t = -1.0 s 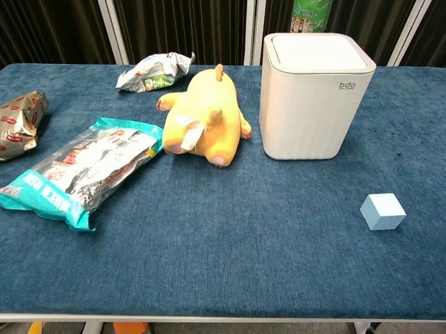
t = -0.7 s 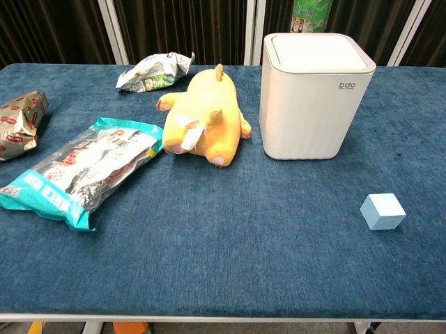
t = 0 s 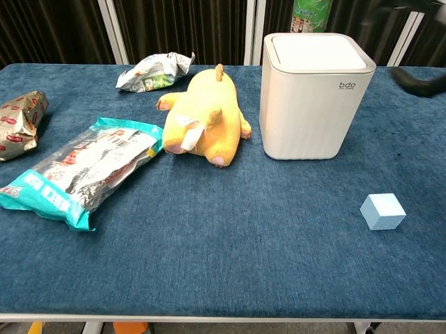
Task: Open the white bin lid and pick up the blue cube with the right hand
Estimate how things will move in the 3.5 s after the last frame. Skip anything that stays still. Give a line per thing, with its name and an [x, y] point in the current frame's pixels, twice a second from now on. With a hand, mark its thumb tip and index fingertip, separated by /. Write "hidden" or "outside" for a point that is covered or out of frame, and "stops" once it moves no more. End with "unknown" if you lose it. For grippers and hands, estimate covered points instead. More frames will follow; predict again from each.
white bin lid: [318, 52] [318, 52] [315, 53] [319, 23] [311, 21] stops
light blue cube: [383, 212] [383, 212] [383, 212] [383, 212] [383, 212] [383, 212] [387, 197] [394, 175]
right robot hand: [392, 70]/[364, 22] [323, 81]/[305, 52] [332, 90]/[314, 62] [363, 70]/[351, 16] [425, 178]/[385, 96] [408, 222]/[364, 162] [397, 208]/[364, 174] [403, 186]/[377, 161]

